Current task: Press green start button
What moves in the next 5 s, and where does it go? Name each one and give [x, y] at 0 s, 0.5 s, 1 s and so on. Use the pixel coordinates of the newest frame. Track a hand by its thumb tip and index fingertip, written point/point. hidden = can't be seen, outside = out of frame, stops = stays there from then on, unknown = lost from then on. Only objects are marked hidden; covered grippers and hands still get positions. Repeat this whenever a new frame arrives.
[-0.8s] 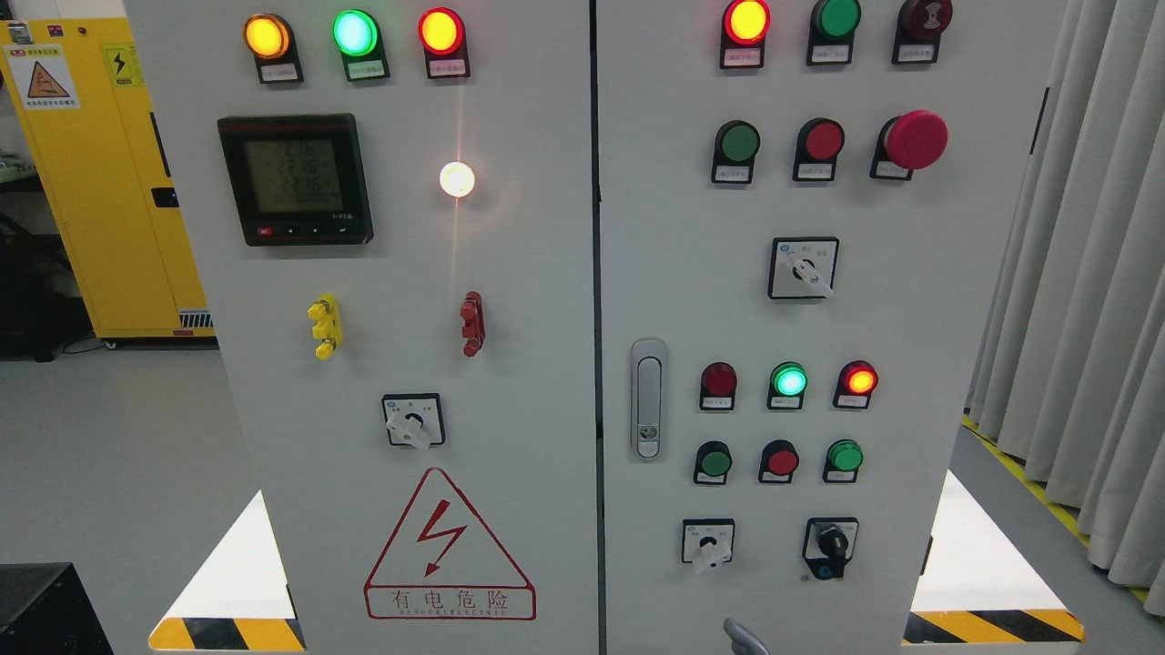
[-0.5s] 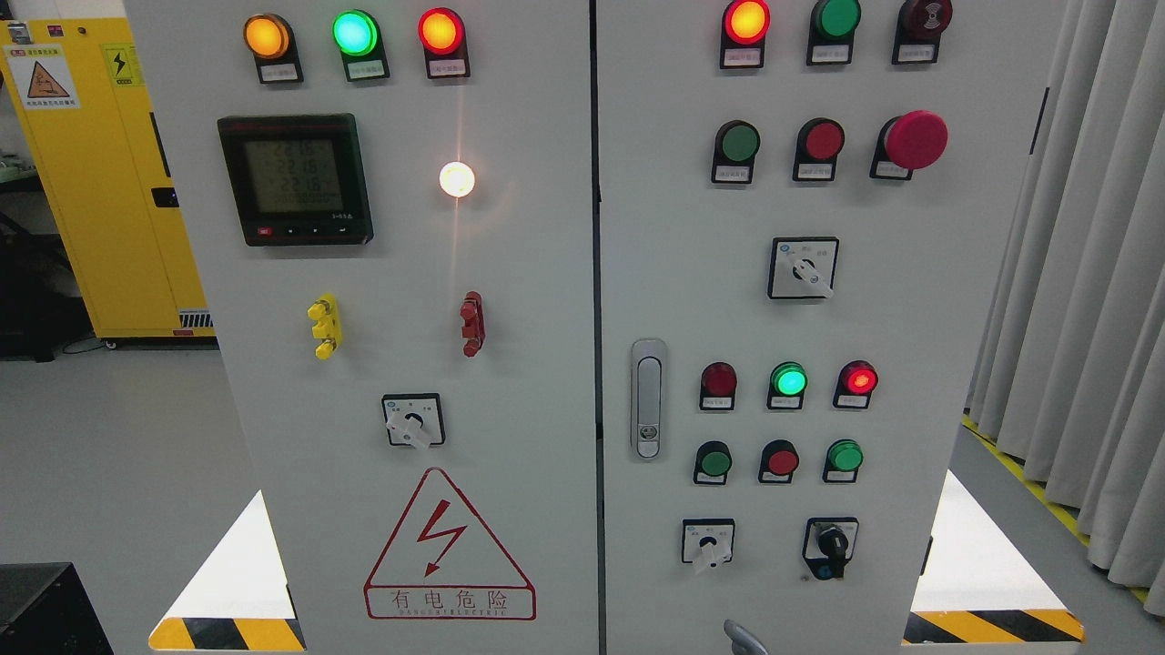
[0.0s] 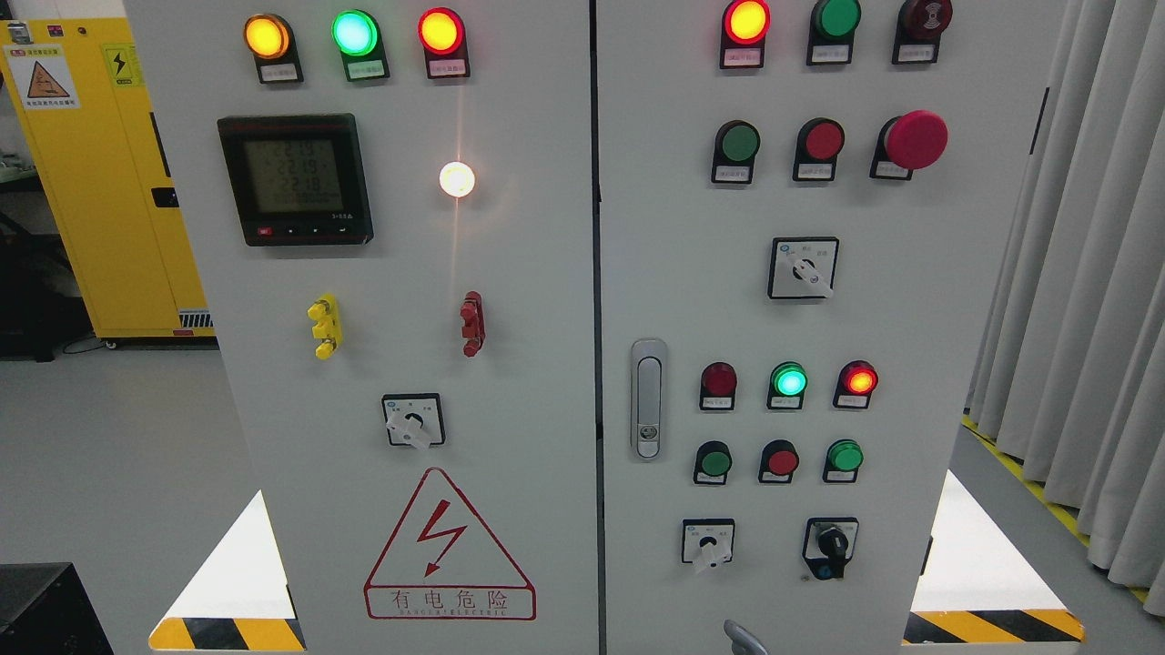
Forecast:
right robot hand: [725, 653]/[726, 624] [737, 653]/[766, 604] [745, 653]/[748, 571] [755, 595]/[754, 502] [758, 559]/[752, 471] [750, 546]/[741, 462] [739, 548]/[729, 467] [732, 549]/[721, 471] stops

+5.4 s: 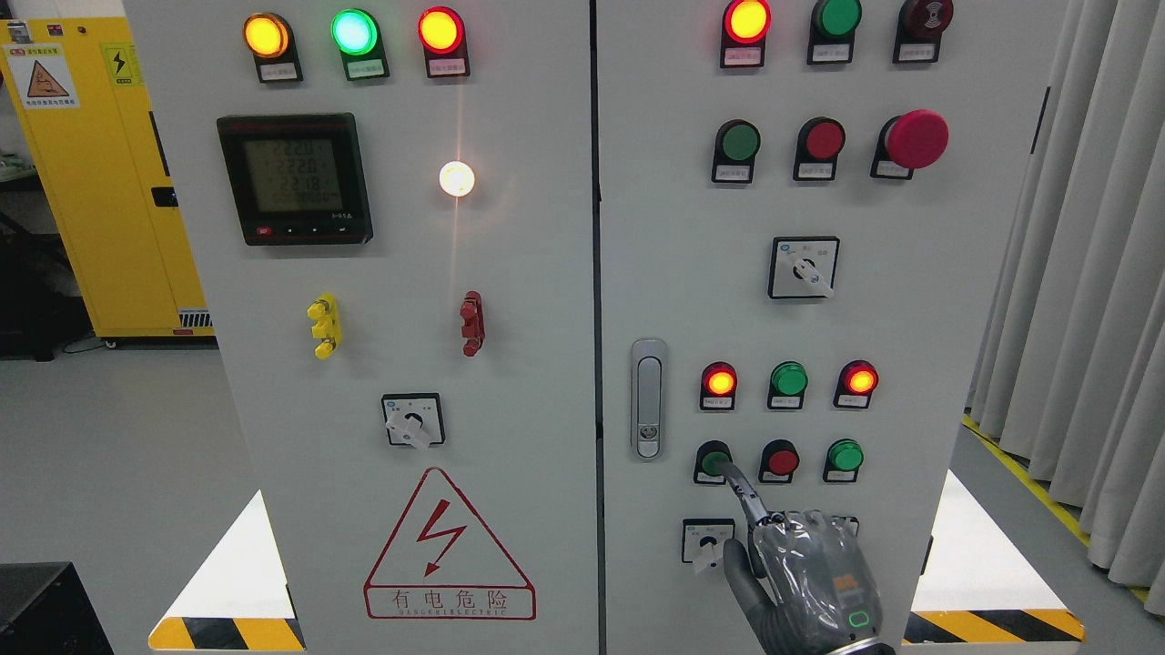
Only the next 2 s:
right robot hand: [730, 540]/[723, 464] [723, 544]/[714, 464] [710, 571]/[721, 477] [720, 585]/[742, 487] [726, 593]/[755, 493]

